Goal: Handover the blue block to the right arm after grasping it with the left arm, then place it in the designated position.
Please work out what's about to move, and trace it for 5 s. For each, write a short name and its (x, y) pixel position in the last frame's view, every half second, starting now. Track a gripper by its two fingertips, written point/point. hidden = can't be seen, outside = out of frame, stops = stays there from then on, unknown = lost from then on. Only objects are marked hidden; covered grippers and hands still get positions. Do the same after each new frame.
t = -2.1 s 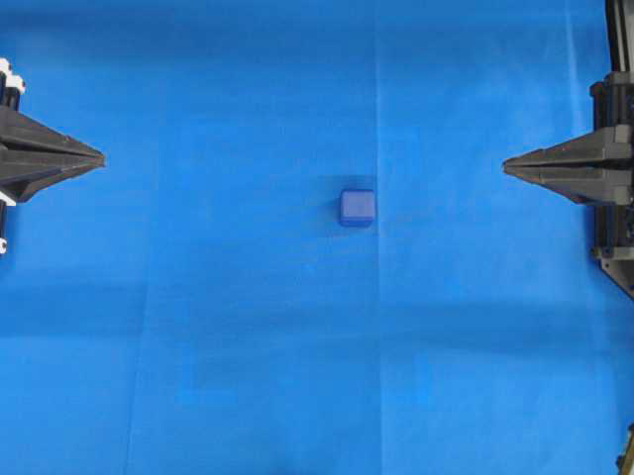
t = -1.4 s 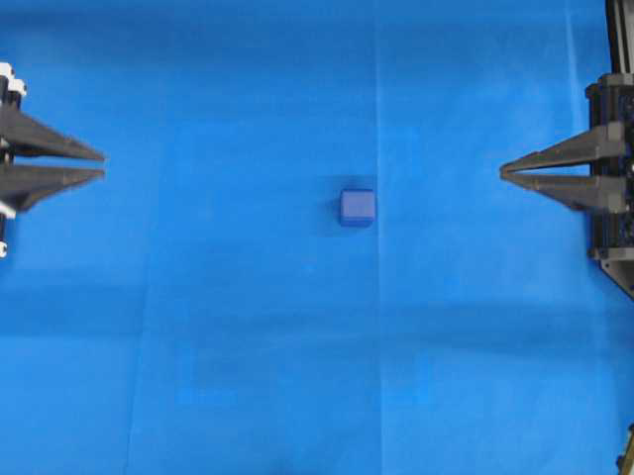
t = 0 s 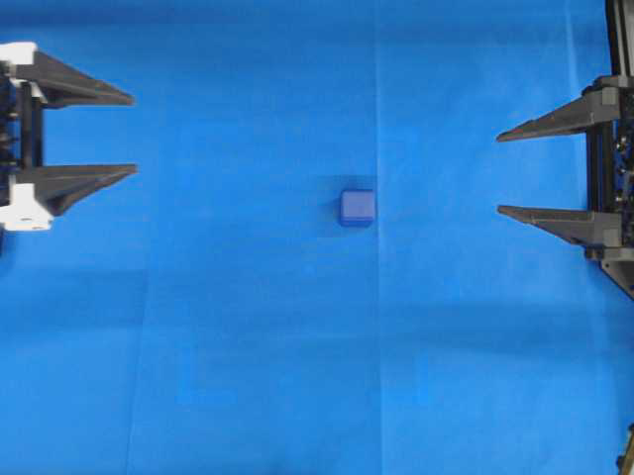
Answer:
robot's left gripper: (128, 92)/(128, 177) (257, 89)/(262, 171) (369, 86)/(379, 167) (389, 94)/(400, 172) (388, 137)/(394, 211) (391, 145)/(395, 220) (391, 145)/(395, 220) (391, 145)/(395, 220) (391, 147)/(395, 221) (380, 176)/(385, 242) (364, 187)/(368, 247)
robot's right gripper: (511, 219)/(505, 129) (512, 219)/(505, 129) (511, 219)/(504, 129) (511, 219)/(504, 129) (509, 220)/(502, 131) (508, 221)/(501, 131) (508, 221)/(501, 131) (508, 221)/(501, 132) (507, 221)/(500, 132) (504, 222)/(497, 134) (500, 223)/(493, 136)

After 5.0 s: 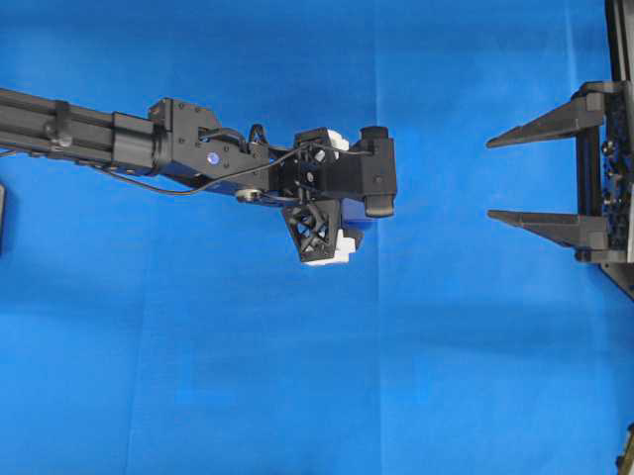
blue block: (357, 208) (356, 208) (356, 207) (351, 198) (347, 190) (343, 181) (342, 181) (342, 181) (340, 180) (321, 177) (260, 170)
robot's left gripper: (364, 188)/(369, 248) (363, 189)/(368, 246) (365, 202)/(367, 236) (360, 202)/(362, 238) (362, 178)/(363, 222) (359, 169)/(359, 215) (358, 169)/(358, 215) (358, 169)/(358, 215) (358, 170)/(358, 216) (347, 165)/(347, 212) (285, 155)/(282, 205)

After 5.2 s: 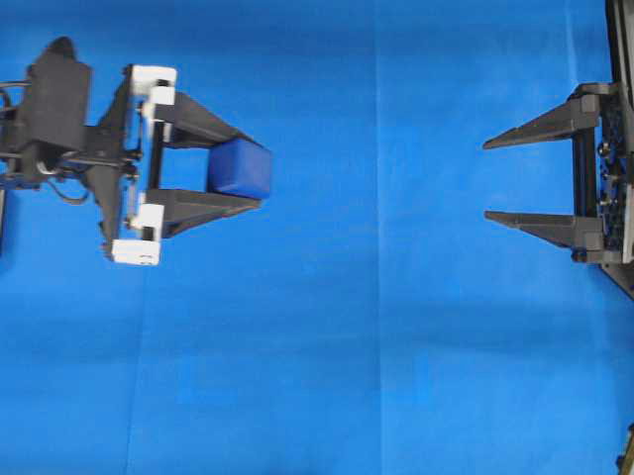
blue block: (240, 168) (228, 172) (228, 174) stops
robot's left gripper: (257, 150)/(254, 202) (247, 152)/(243, 203) (247, 155)/(243, 207) stops
robot's right gripper: (495, 224)/(489, 137) (492, 226)/(486, 135) (492, 233)/(498, 151) (488, 243)/(502, 209) (482, 240)/(488, 210) (482, 242)/(489, 212) (482, 240)/(490, 209) (442, 242)/(441, 210) (323, 235)/(300, 202) (237, 230)/(203, 195) (222, 208)/(197, 184)

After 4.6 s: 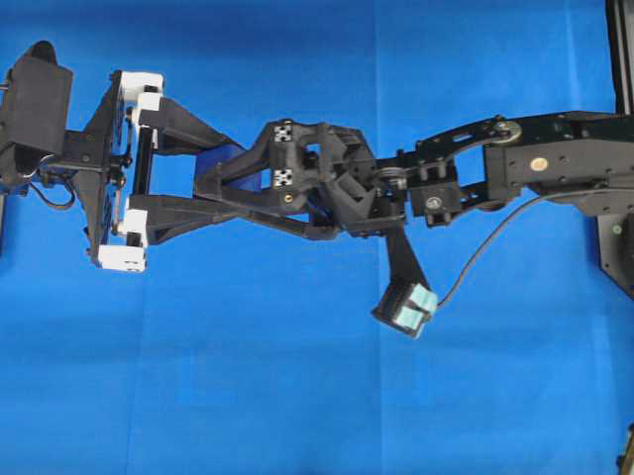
blue block: (228, 175) (228, 177) (227, 176) (233, 173) (292, 175) (336, 175) (368, 173) (395, 170) (398, 166) (403, 167) (411, 176)
robot's left gripper: (247, 156)/(243, 208) (247, 160)/(243, 211) (247, 161)/(242, 212) (248, 143)/(240, 235) (236, 139)/(227, 232) stops
robot's right gripper: (230, 230)/(196, 194) (220, 205)/(200, 186) (220, 202)/(201, 179) (221, 199)/(201, 175) (258, 202)/(241, 178) (369, 196)/(361, 170) (372, 202)/(363, 163) (379, 201)/(376, 153) (380, 195)/(380, 150) stops

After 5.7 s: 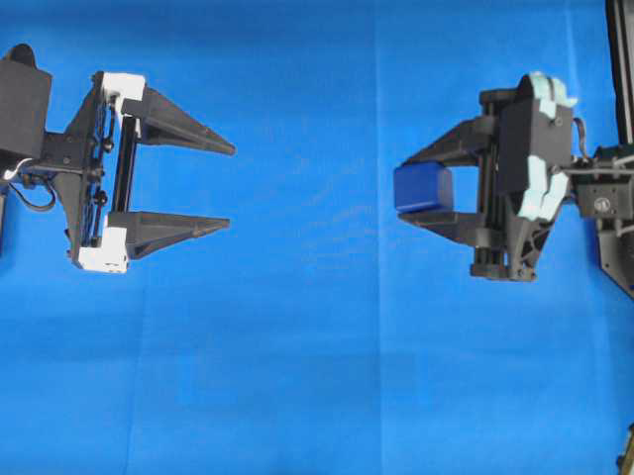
blue block: (423, 188) (432, 192) (427, 195) (389, 212) (362, 215) (350, 215) (345, 217) stops
robot's right gripper: (401, 214)/(406, 175) (408, 217)/(413, 179) (404, 219)/(409, 183) (368, 238)/(372, 205) (346, 240)/(349, 211) (335, 240)/(338, 214) (332, 241)/(336, 215) (333, 240)/(336, 215) (334, 249)/(343, 194) (340, 236)/(349, 179) (361, 221)/(371, 157)

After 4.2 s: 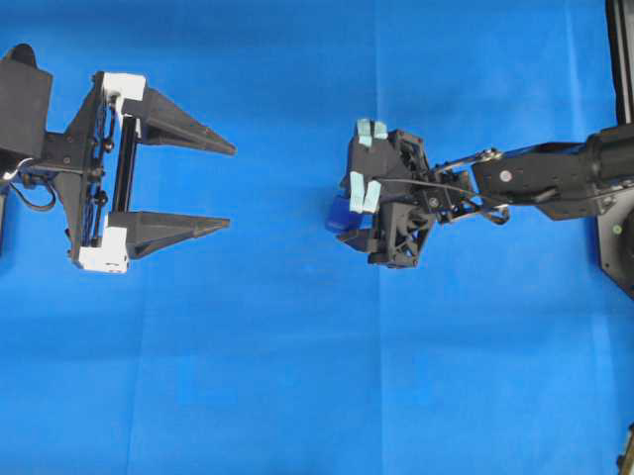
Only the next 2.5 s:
robot's right gripper: (332, 244)/(340, 190) (348, 228)/(358, 169) (375, 213)/(386, 146) (433, 201)/(440, 125) (436, 205)/(438, 127) (446, 225)/(437, 143)

